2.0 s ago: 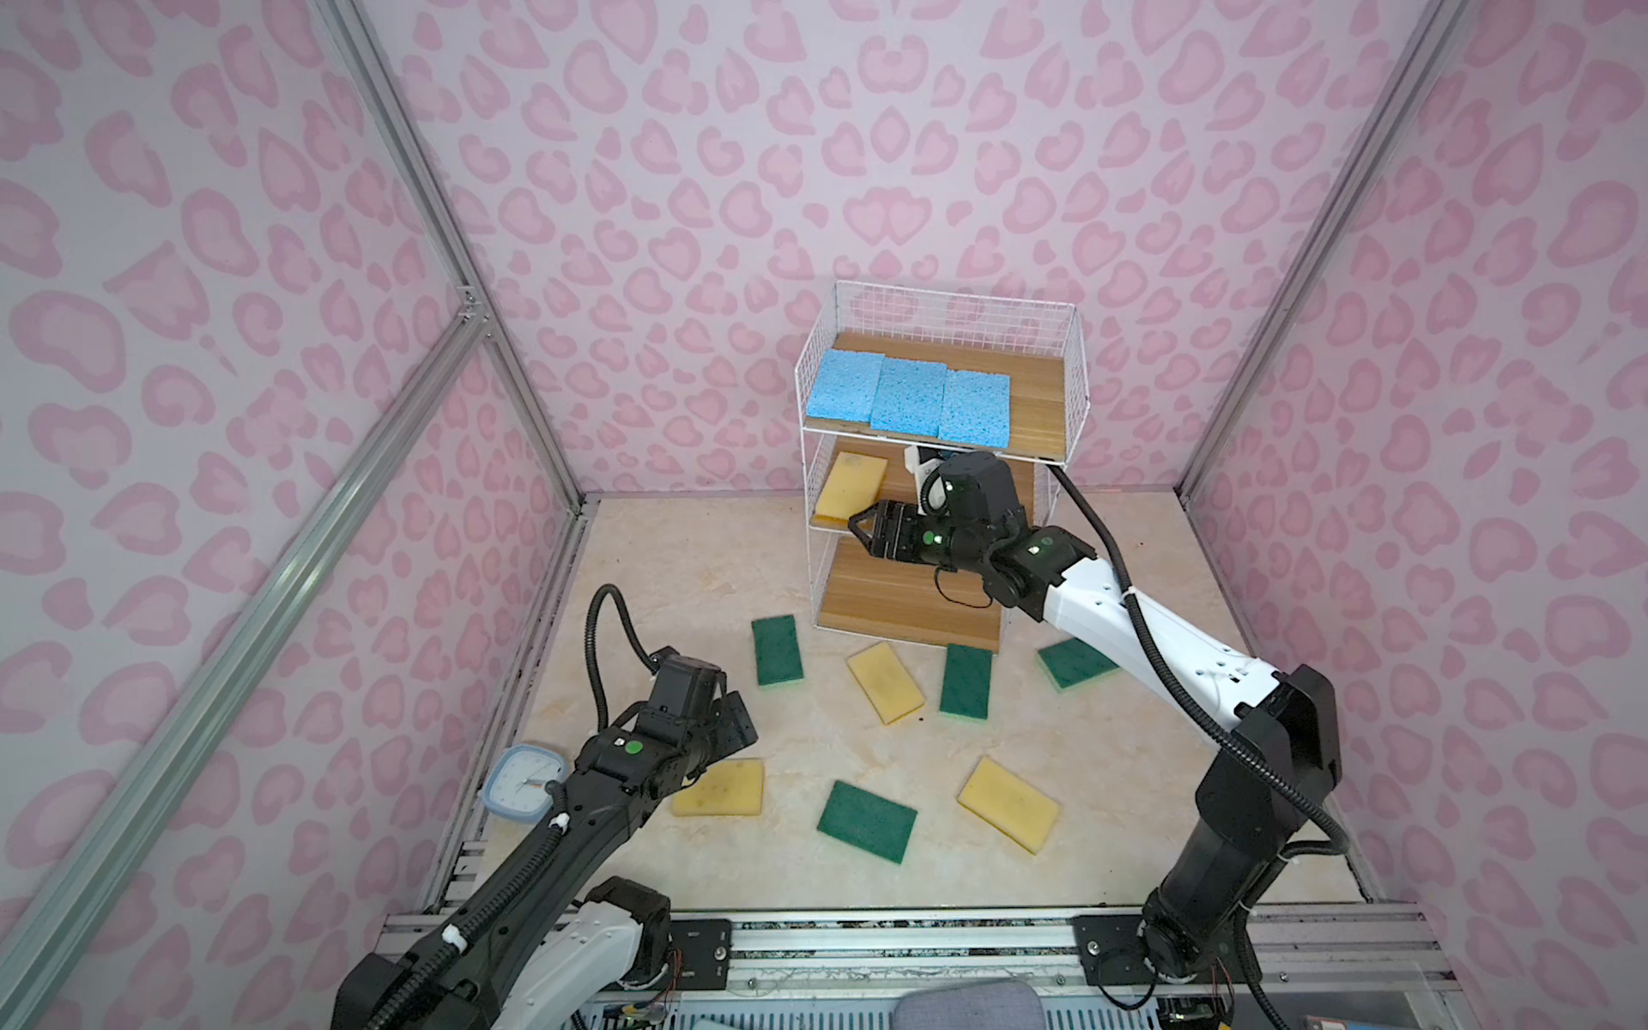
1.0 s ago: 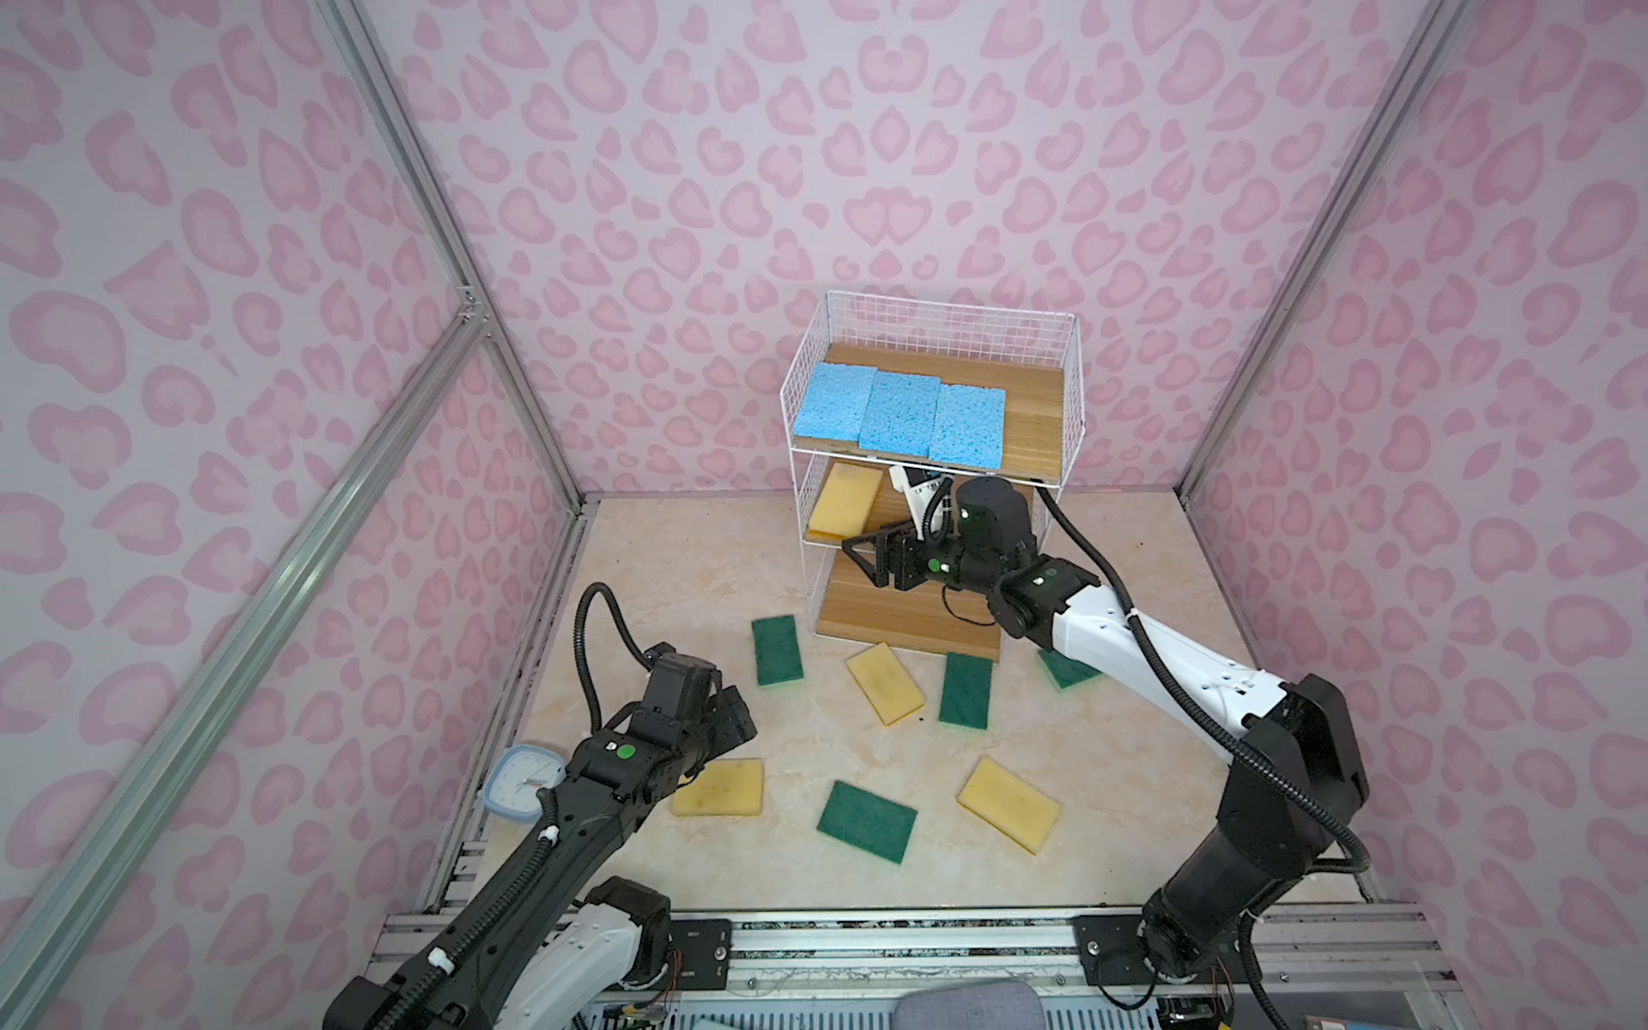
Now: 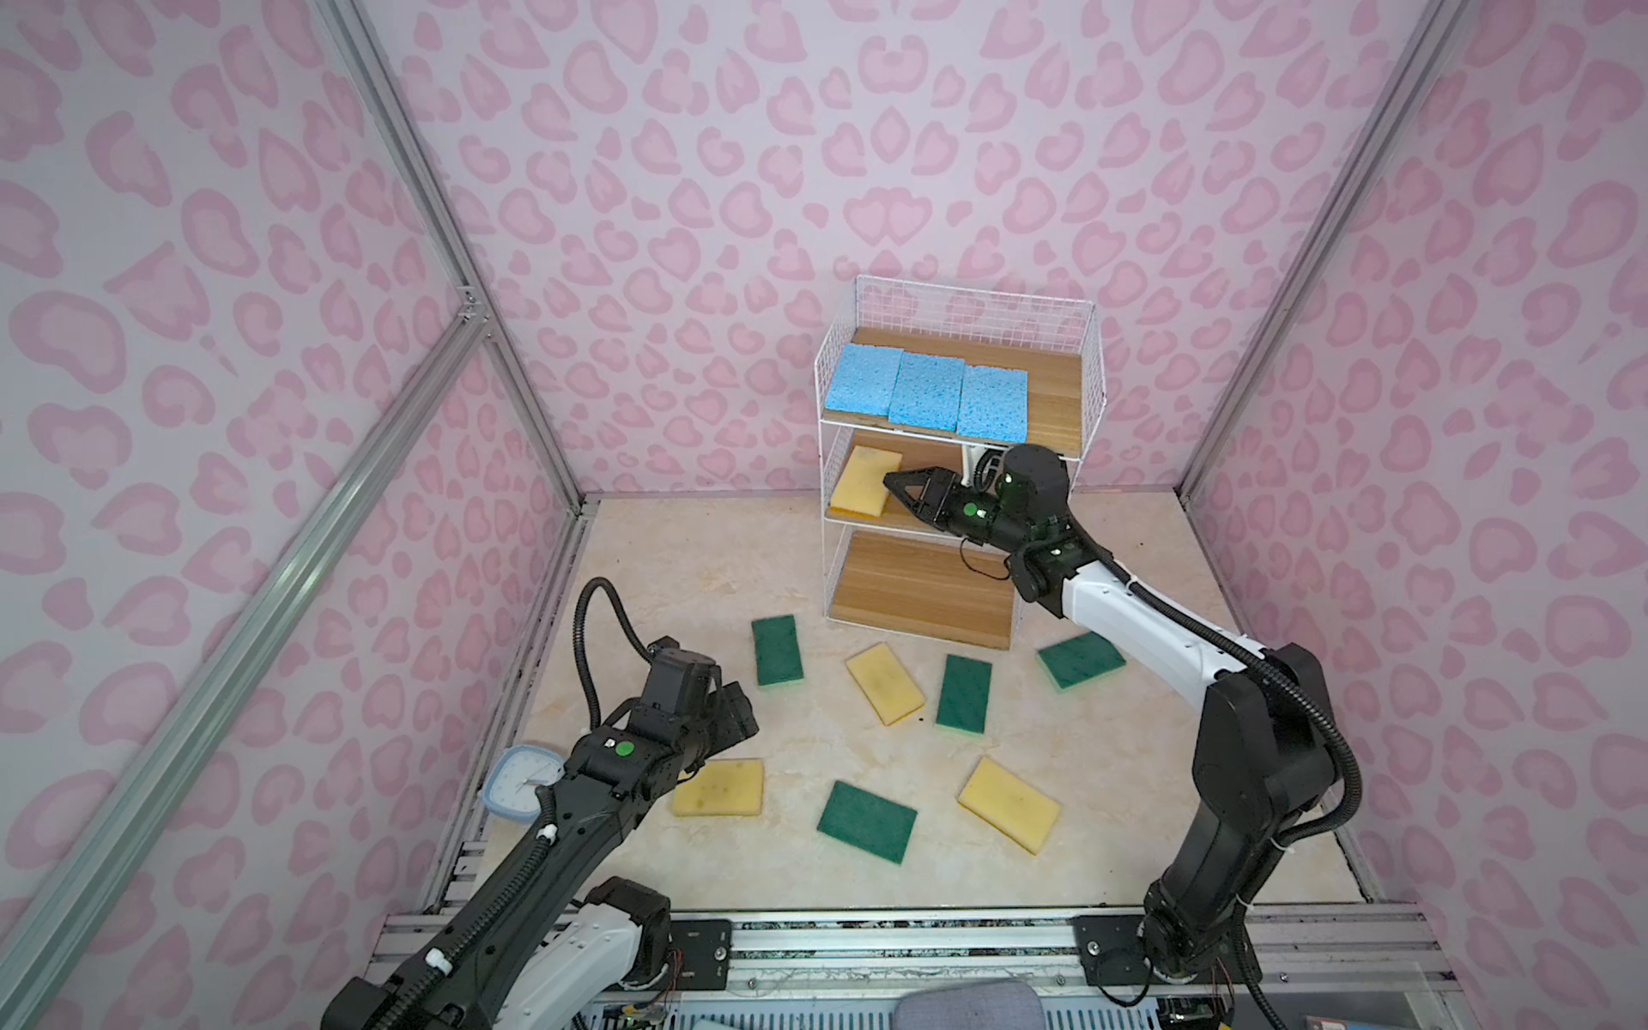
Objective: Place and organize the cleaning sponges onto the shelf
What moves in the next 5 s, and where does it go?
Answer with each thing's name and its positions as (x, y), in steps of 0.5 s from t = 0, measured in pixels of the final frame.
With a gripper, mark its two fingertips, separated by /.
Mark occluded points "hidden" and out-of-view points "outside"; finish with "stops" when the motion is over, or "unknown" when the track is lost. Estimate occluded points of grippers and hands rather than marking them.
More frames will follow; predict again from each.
yellow sponge: (718, 788) (718, 788) (718, 788) (723, 788) (776, 759) (787, 750) (788, 745) (792, 740) (793, 739) (791, 720) (811, 670)
robot's left gripper: (697, 728)/(748, 704) (696, 730)/(747, 705) (688, 757)/(740, 733) (693, 786)/(741, 761) (750, 748)/(796, 731) (771, 702)/(795, 695) (756, 786)/(757, 786) (765, 756)/(767, 755) (763, 746)/(763, 746) (762, 735)/(766, 733) (734, 700)/(784, 680)
robot's right gripper: (887, 477)/(895, 482) (895, 485)/(902, 494) (879, 525)/(889, 535) (868, 596)/(893, 601) (889, 633)/(916, 636) (873, 668)/(899, 666) (829, 721)/(854, 715) (821, 737)/(845, 731) (813, 745)/(834, 739) (815, 738)/(821, 737) (839, 688)/(841, 688)

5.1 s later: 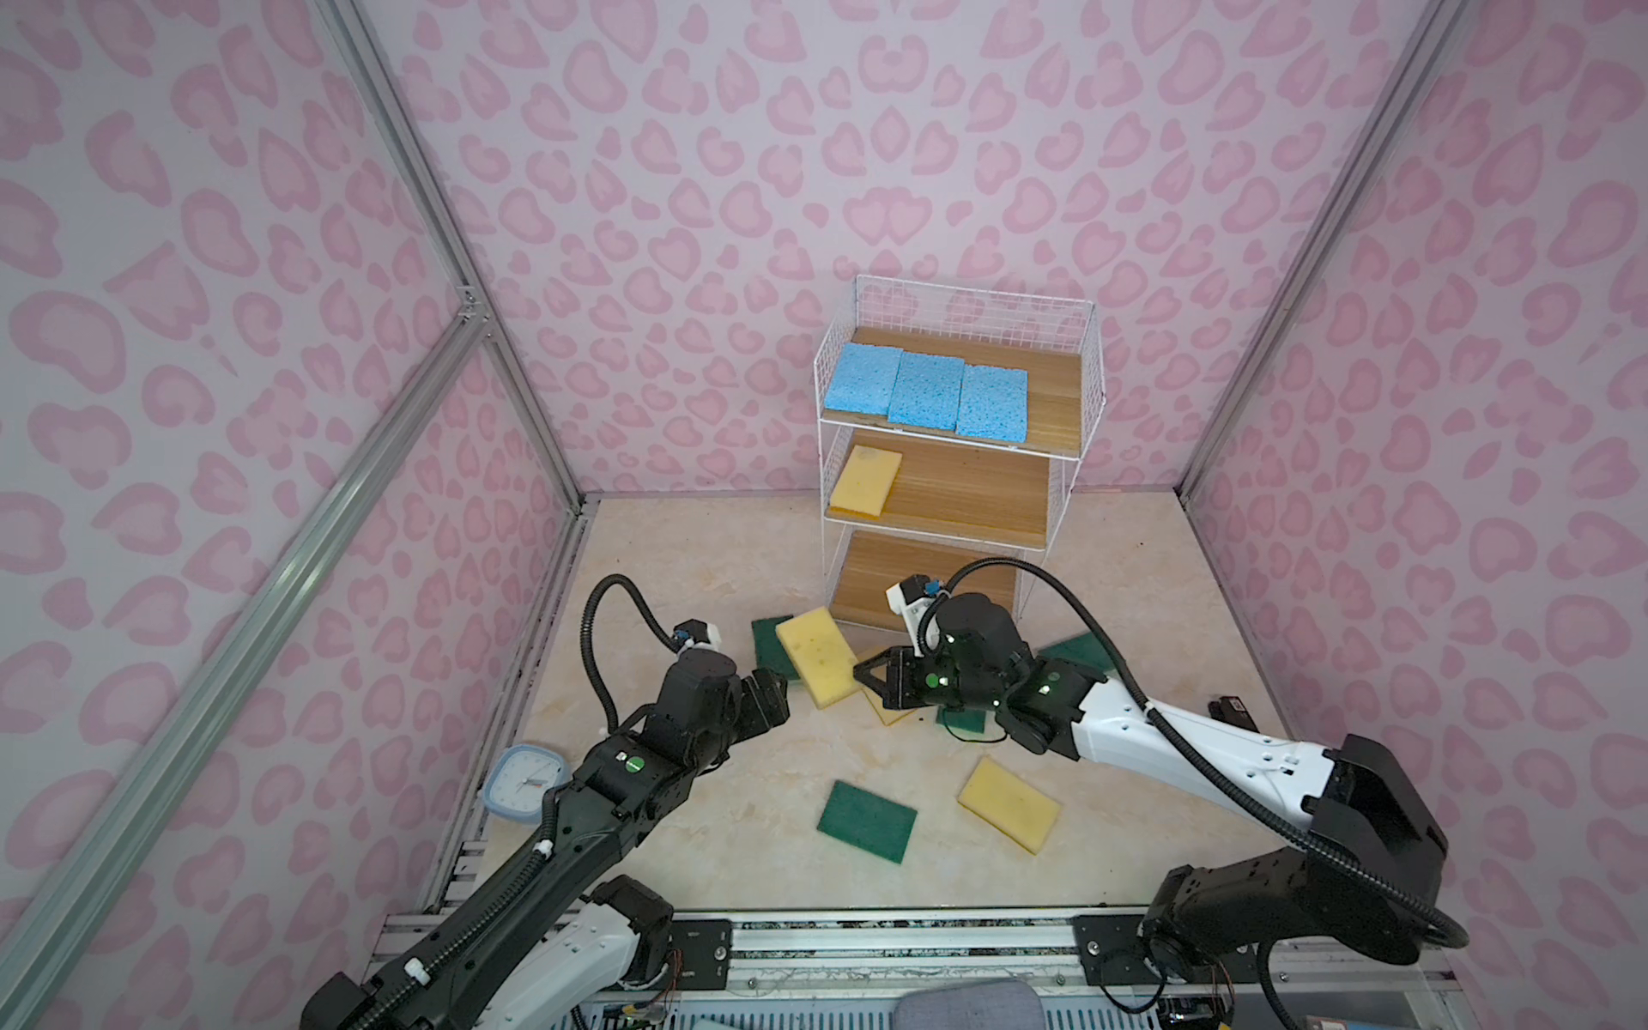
yellow sponge: (819, 654) (896, 595) (920, 530) (930, 482) (924, 479) (920, 482) stops
robot's left gripper: (732, 698)/(783, 679) (732, 691)/(784, 673) (742, 695)/(793, 679) (744, 702)/(796, 686) (747, 702)/(798, 688) (749, 702)/(799, 688) (748, 706)/(798, 691) (747, 706)/(798, 691) (759, 706)/(803, 693) (813, 712)/(853, 701) (856, 705)/(890, 694)
robot's right gripper: (855, 672)/(857, 672) (922, 622)/(924, 623) (939, 560)/(940, 561) (941, 514)/(942, 515) (937, 503)/(939, 505) (937, 507)/(940, 510) (921, 504)/(929, 510) (908, 498)/(938, 521) (907, 526)/(950, 547) (936, 597)/(974, 605) (997, 641)/(1028, 652)

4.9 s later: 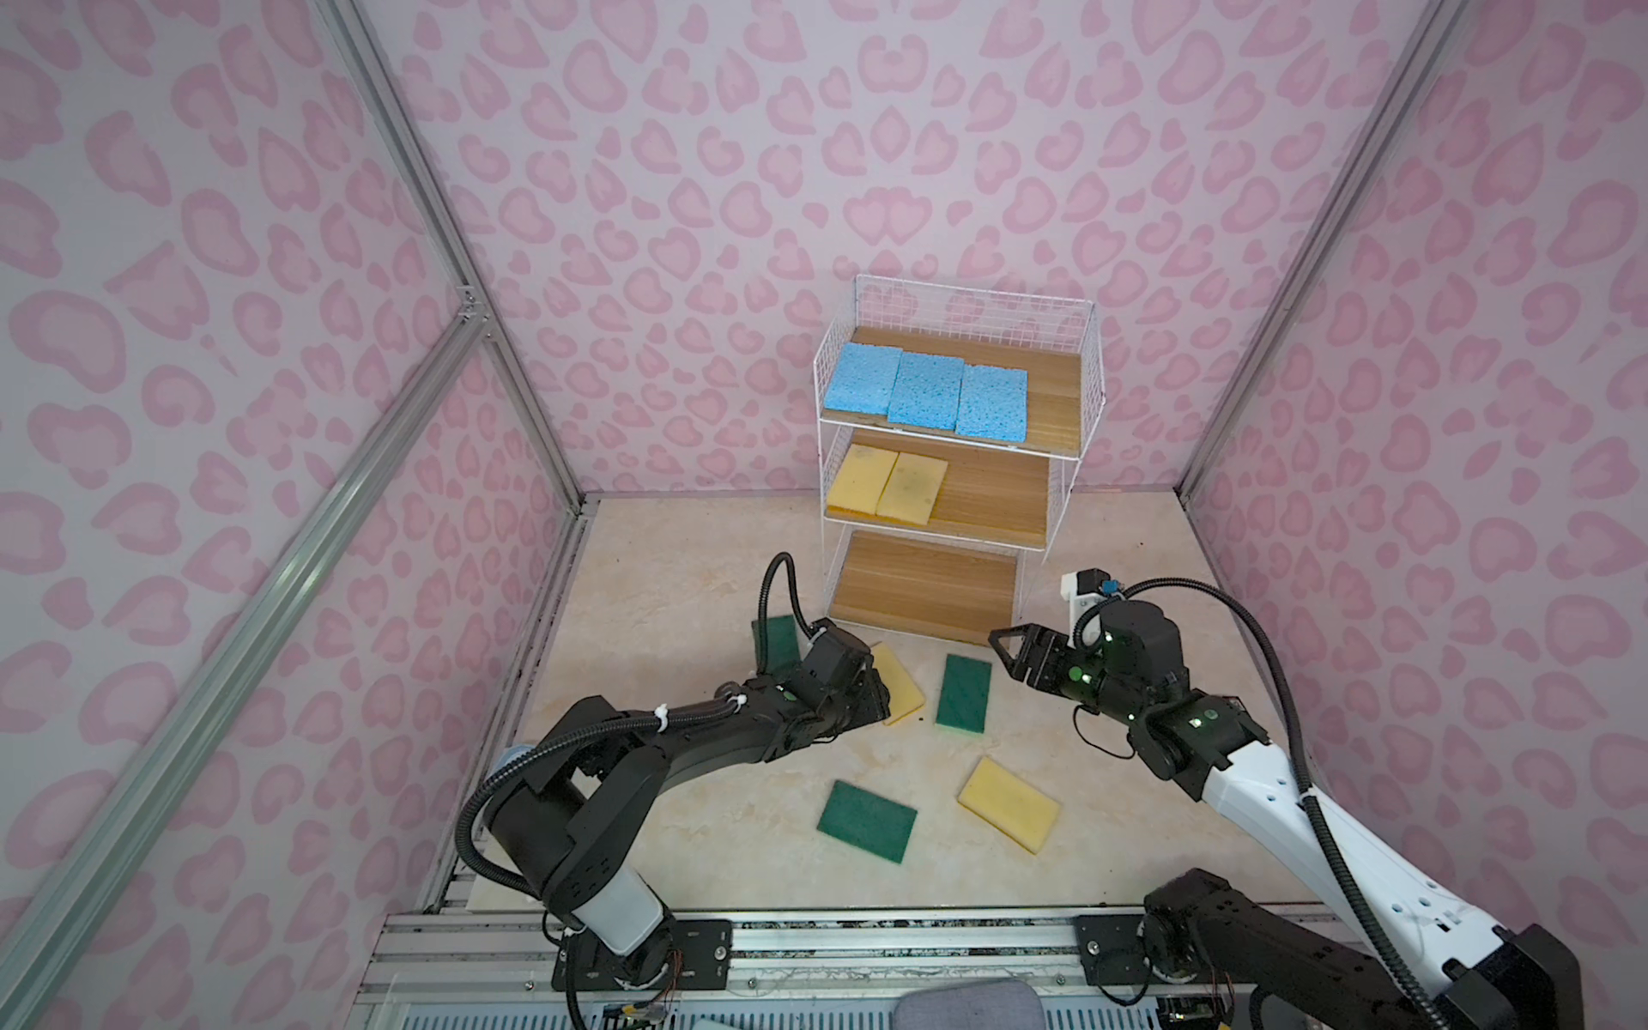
yellow sponge: (886, 682) (887, 678) (882, 660) (860, 653) (841, 650) (822, 647) (861, 615) (939, 565) (1002, 541) (984, 535) (980, 520)
robot's left gripper: (851, 706)/(887, 695) (872, 703)/(879, 701) (876, 682)/(877, 682) (831, 676)/(832, 676) (799, 676)/(800, 676) (799, 675)/(800, 675) (780, 683)/(815, 659) (808, 658)/(837, 644) (876, 620)/(907, 610) (896, 597)/(924, 586) (922, 577)/(943, 565)
robot's right gripper: (990, 636)/(1022, 647) (998, 657)/(1027, 668) (972, 667)/(1006, 678) (893, 668)/(922, 668) (836, 668)/(860, 664) (830, 663)/(847, 662) (851, 648)/(855, 648) (960, 585)/(963, 587) (1021, 564)/(1024, 568) (997, 562)/(1000, 566) (996, 546)/(998, 550)

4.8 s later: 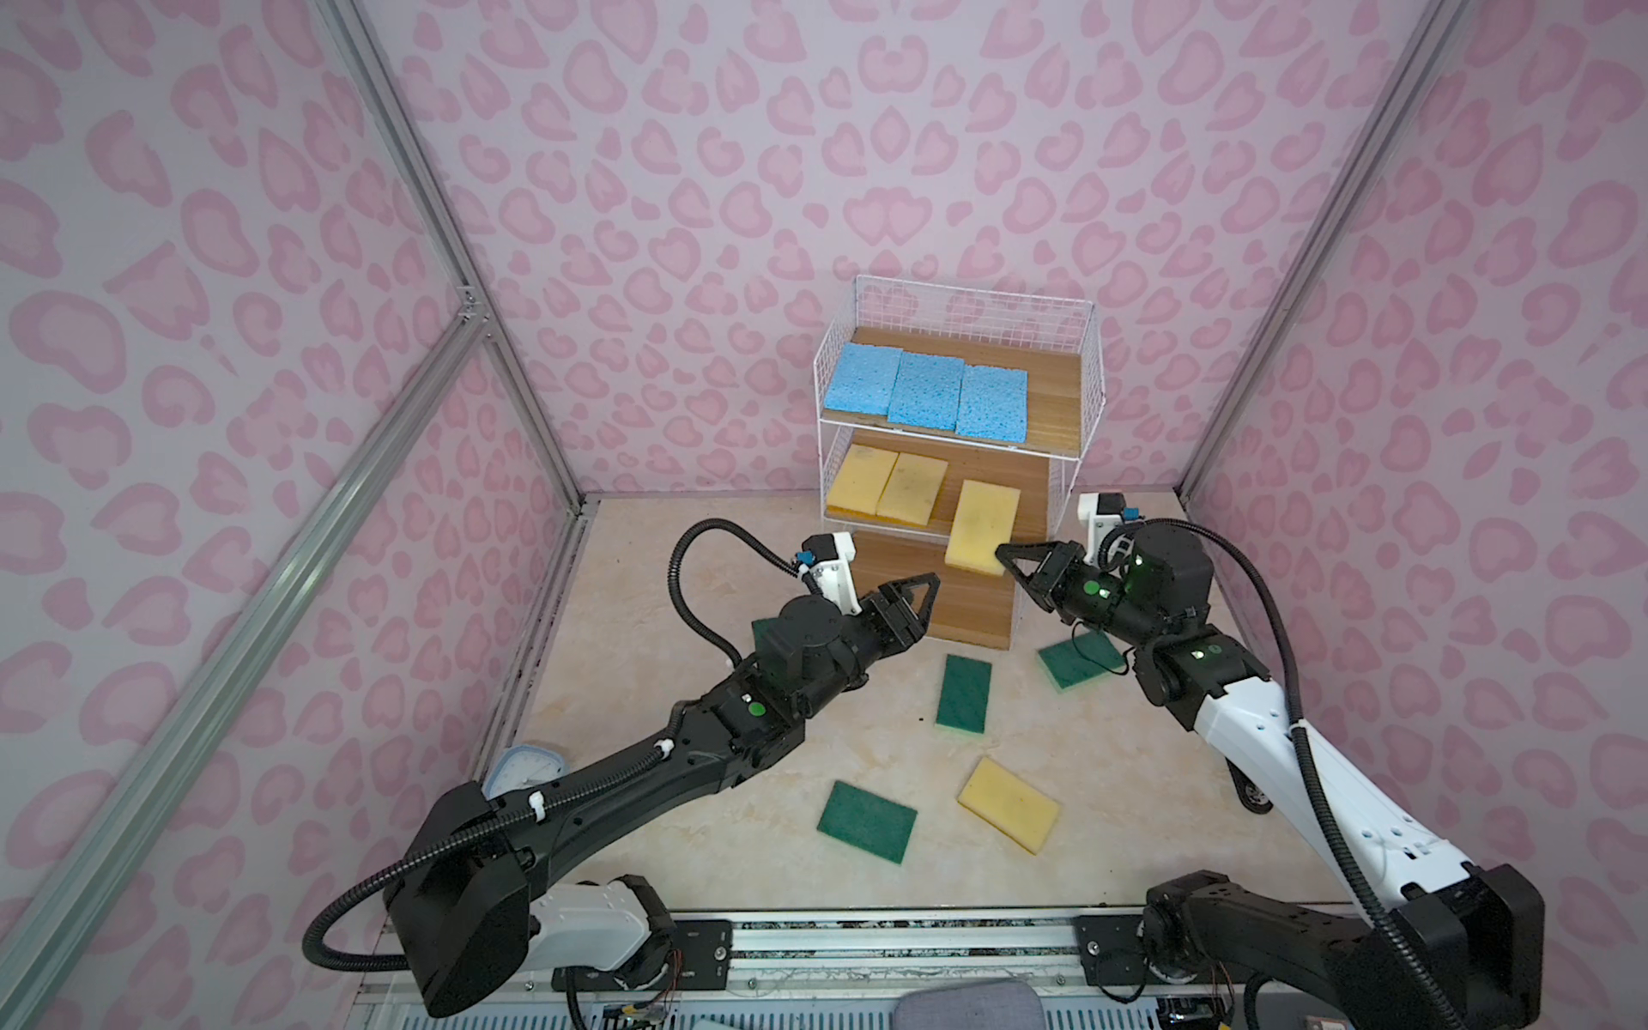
robot's left gripper: (912, 589)/(936, 578) (940, 565)/(956, 553) (955, 551)/(967, 540) (970, 543)/(970, 543) (964, 543)/(965, 543) (964, 531)/(964, 530) (965, 545)/(975, 521) (963, 555)/(988, 524) (850, 538)/(882, 527) (795, 481)/(824, 473) (805, 450)/(826, 444)
robot's right gripper: (998, 550)/(1001, 554) (993, 537)/(995, 542) (990, 535)/(993, 540) (996, 529)/(1004, 545) (1037, 524)/(1048, 545) (1042, 532)/(1054, 552) (1044, 538)/(1056, 557) (1049, 549)/(1066, 568) (1069, 547)/(1089, 557) (1041, 522)/(1067, 530) (1041, 514)/(1061, 521)

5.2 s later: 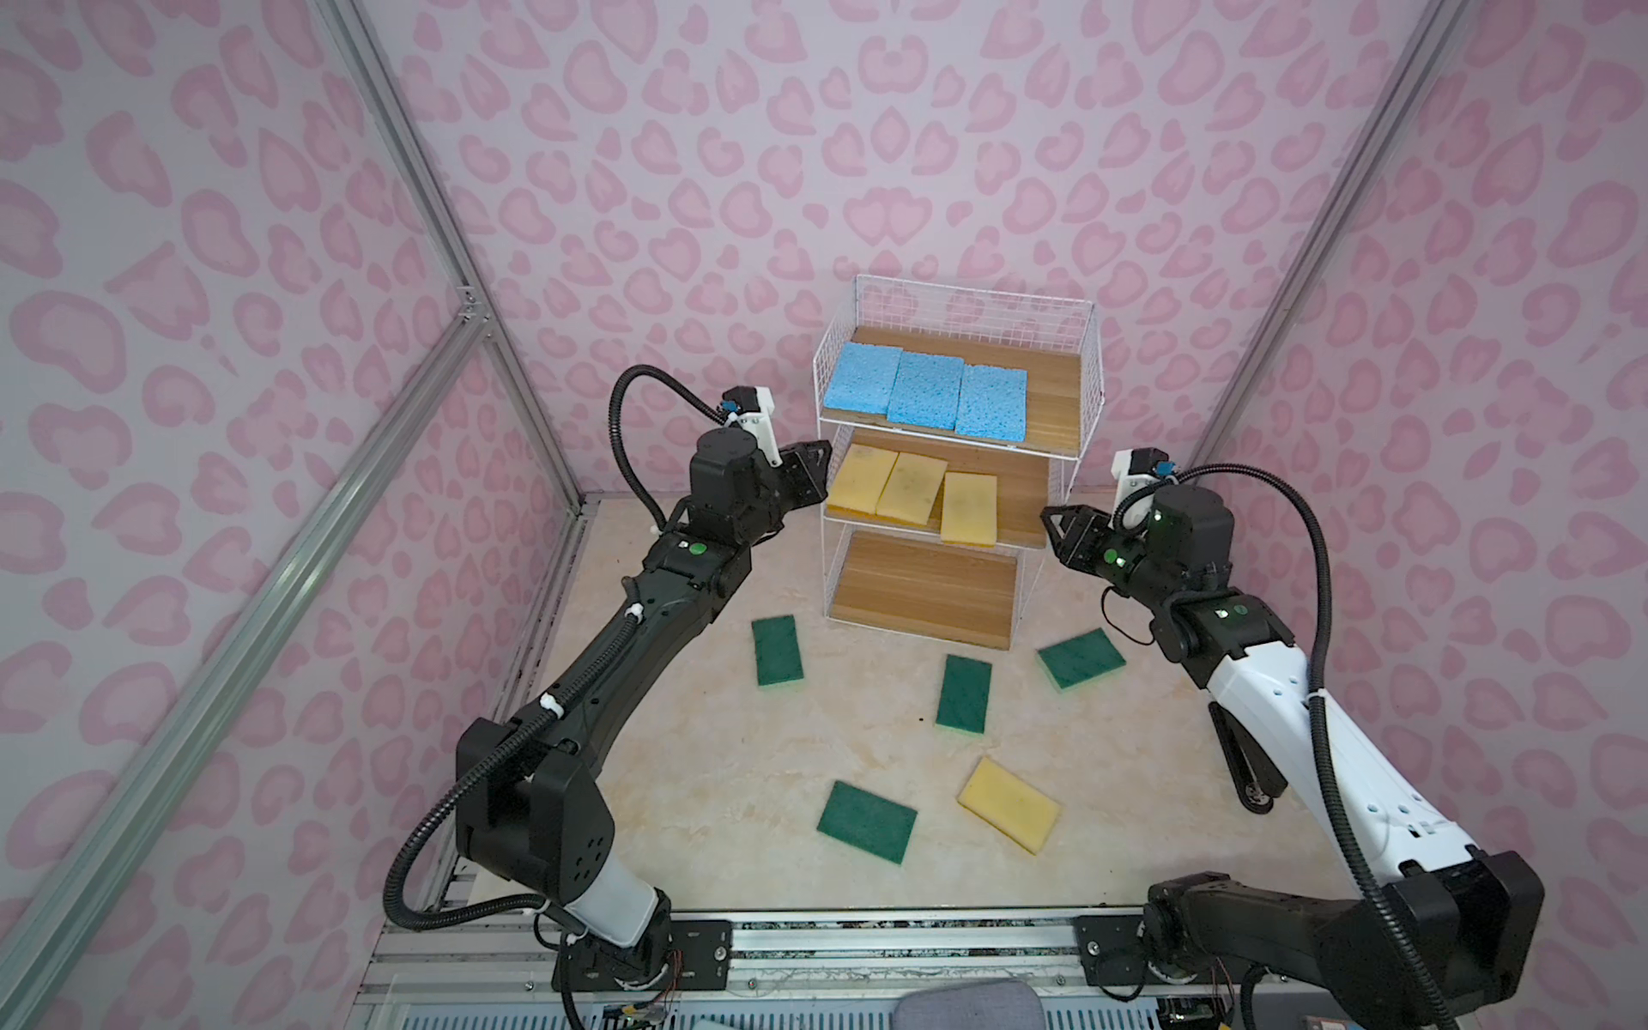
robot's left gripper: (818, 448)/(829, 444) (824, 441)/(825, 441) (799, 425)/(824, 418) (826, 409)/(840, 407) (838, 411)/(842, 412) (827, 425)/(831, 426) (815, 443)/(820, 444) (791, 444)/(822, 443) (755, 466)/(811, 461) (726, 559)/(778, 536) (710, 605)/(763, 583)
robot's right gripper: (1042, 512)/(1059, 518) (1037, 502)/(1050, 507) (1040, 501)/(1056, 507) (1039, 504)/(1055, 510) (1031, 504)/(1046, 510) (1029, 504)/(1045, 511) (1009, 499)/(1023, 506) (998, 500)/(1022, 510) (1001, 519)/(1025, 531) (971, 528)/(985, 547) (968, 500)/(978, 522)

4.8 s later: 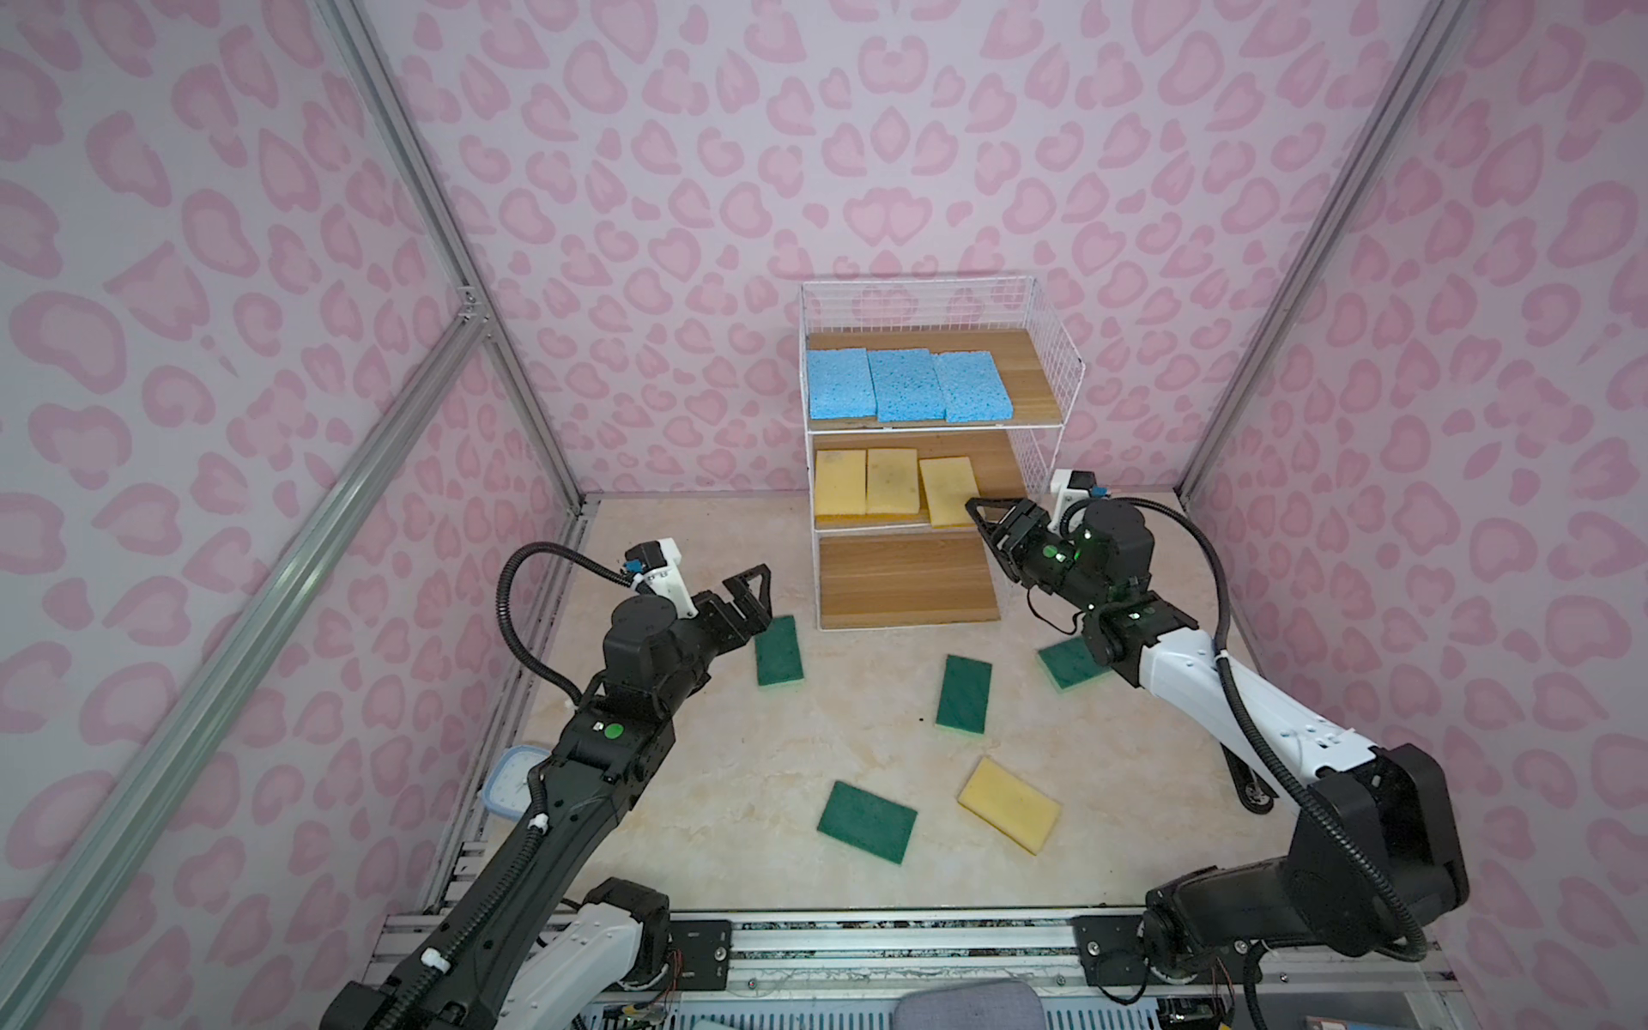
yellow sponge: (1007, 803) (1007, 803) (1007, 803) (1007, 803) (1007, 803) (1007, 803) (1007, 804) (1009, 806) (988, 758) (961, 697) (940, 649)
robot's left gripper: (715, 592)/(767, 569) (709, 612)/(763, 589) (710, 614)/(762, 591) (766, 628)/(815, 618) (877, 693)/(910, 698) (936, 745)/(966, 754) (973, 771)/(998, 780) (969, 776)/(985, 782) (976, 774)/(977, 774) (935, 670)/(936, 670) (904, 637)/(905, 637)
robot's right gripper: (969, 502)/(980, 525) (967, 498)/(975, 516) (967, 490)/(975, 511) (971, 501)/(987, 527) (1041, 563)/(1059, 589) (1072, 624)/(1088, 652) (1075, 631)/(1091, 658) (1076, 634)/(1091, 661) (1075, 635)/(1091, 662) (1044, 643)/(1059, 662) (993, 645)/(1013, 660)

